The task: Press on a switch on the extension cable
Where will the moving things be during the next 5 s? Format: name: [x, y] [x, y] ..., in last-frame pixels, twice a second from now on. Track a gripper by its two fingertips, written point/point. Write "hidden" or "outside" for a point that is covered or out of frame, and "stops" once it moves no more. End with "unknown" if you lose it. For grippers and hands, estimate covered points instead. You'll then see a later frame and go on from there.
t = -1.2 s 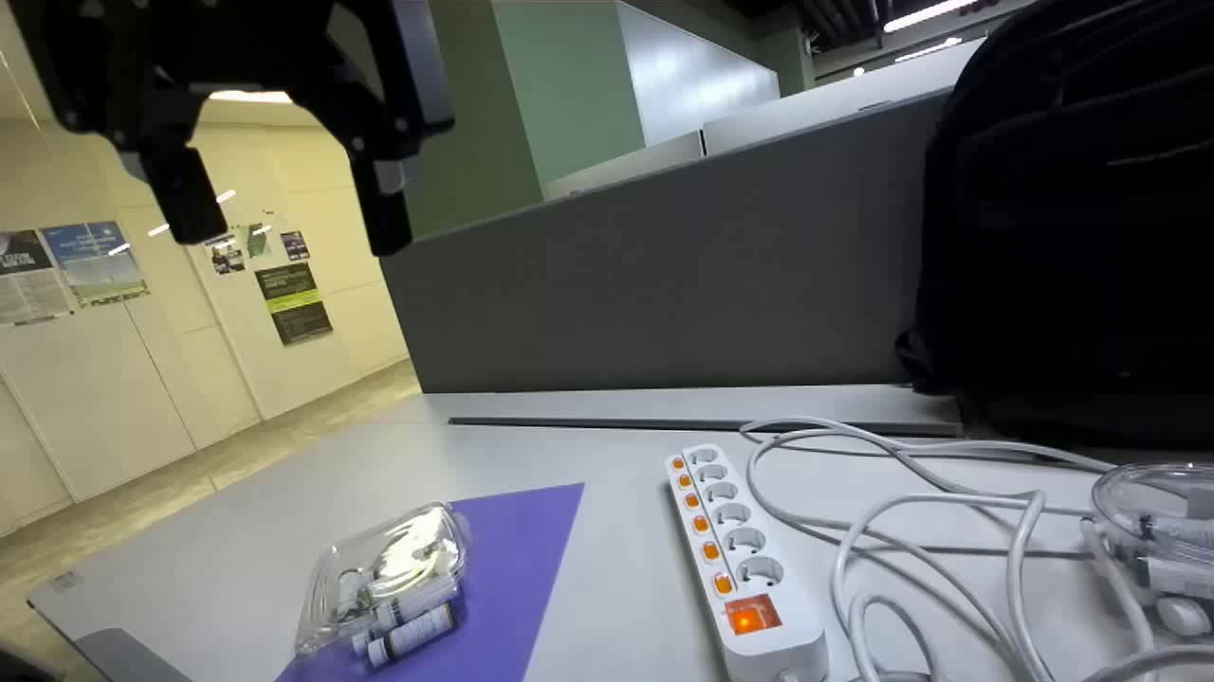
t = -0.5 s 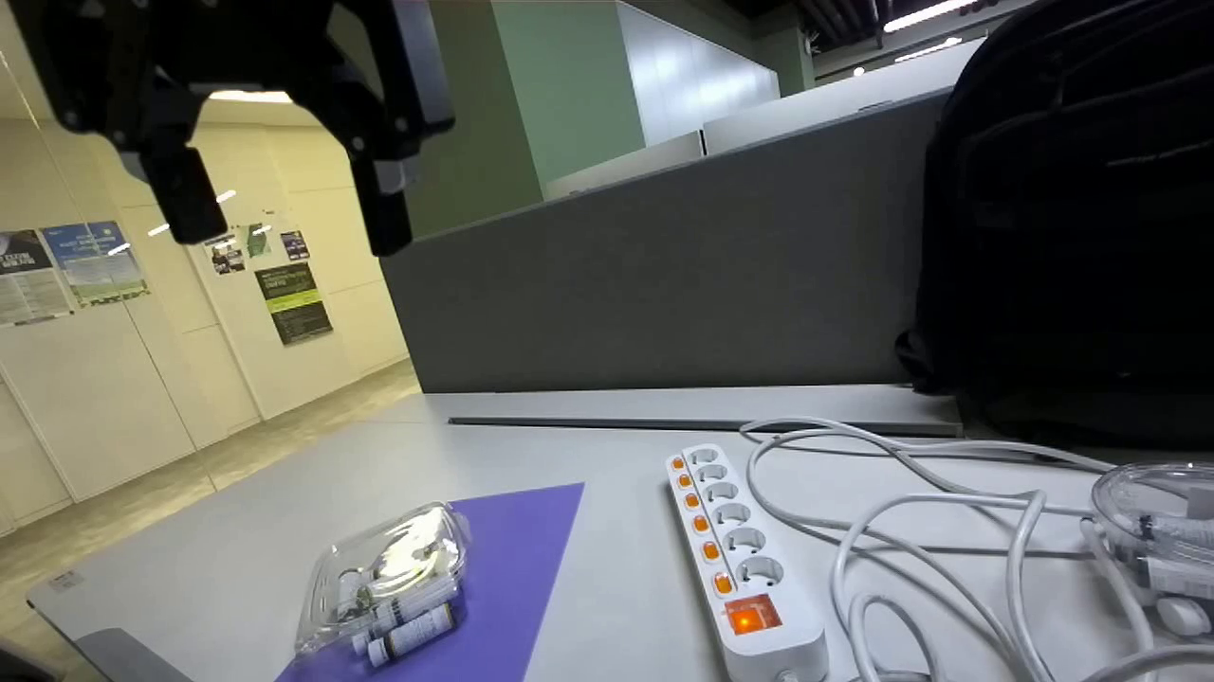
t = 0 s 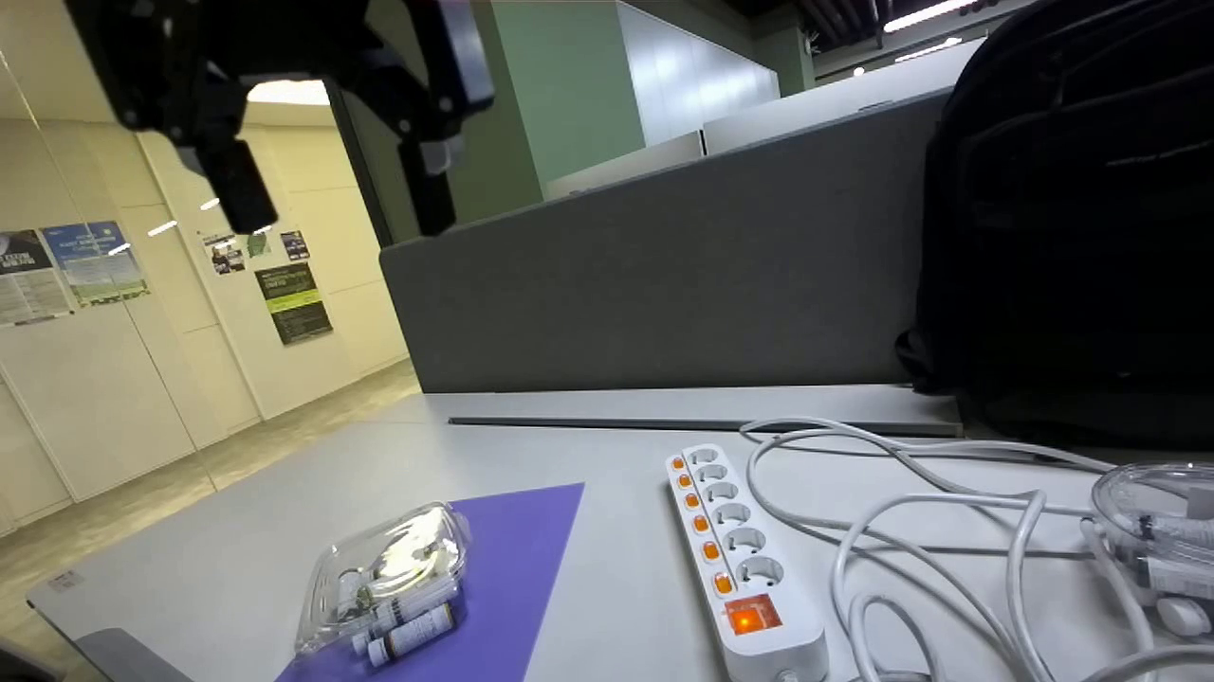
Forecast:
black Robotiq gripper: [256, 229]/[434, 233] [475, 259]/[613, 247] [639, 308]/[692, 304] [677, 356]/[708, 354] [697, 403]/[715, 401] [714, 448]/[722, 446] [718, 482]/[726, 480] [728, 518]/[736, 518] [718, 540]/[726, 539] [711, 551]/[718, 549] [716, 551]/[725, 549]

